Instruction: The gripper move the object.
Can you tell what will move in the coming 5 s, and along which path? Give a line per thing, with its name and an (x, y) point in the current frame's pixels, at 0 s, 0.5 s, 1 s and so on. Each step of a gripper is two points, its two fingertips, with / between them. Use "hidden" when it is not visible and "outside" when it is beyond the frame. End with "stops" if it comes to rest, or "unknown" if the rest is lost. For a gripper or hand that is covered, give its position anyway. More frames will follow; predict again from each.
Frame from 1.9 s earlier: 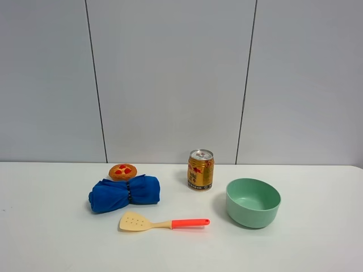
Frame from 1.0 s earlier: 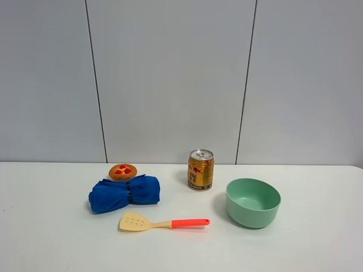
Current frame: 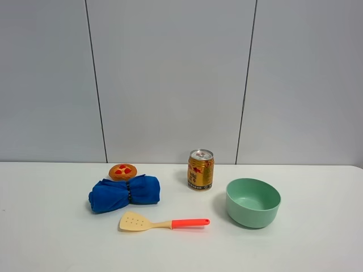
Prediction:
rolled blue cloth: (125, 194) (125, 194) (125, 194) (125, 194) (125, 194) (125, 194) (125, 194) (124, 193) (124, 194) (120, 158) (131, 159)
black robot gripper: outside outside (119, 152)/(114, 148) (129, 180)/(122, 174) (136, 200)/(128, 190) (137, 207)/(128, 194) (132, 205)/(126, 194) (131, 212)/(126, 198) (126, 212)/(125, 199) (117, 174)/(123, 167) (122, 175)/(132, 168)

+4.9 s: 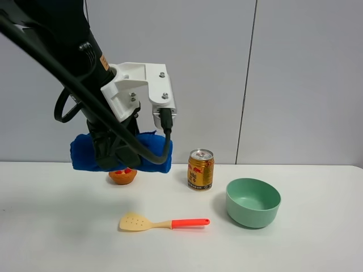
rolled blue cloth: (121, 152) (162, 179) (168, 213) (173, 233) (175, 237) (176, 241) (176, 245) stops
black robot gripper: (111, 167)/(122, 162) (156, 201)/(162, 188) (169, 239)/(169, 222) (178, 261)/(175, 242) (178, 251)/(174, 231) (169, 196)/(162, 183) (120, 130)/(112, 122) outside outside outside outside

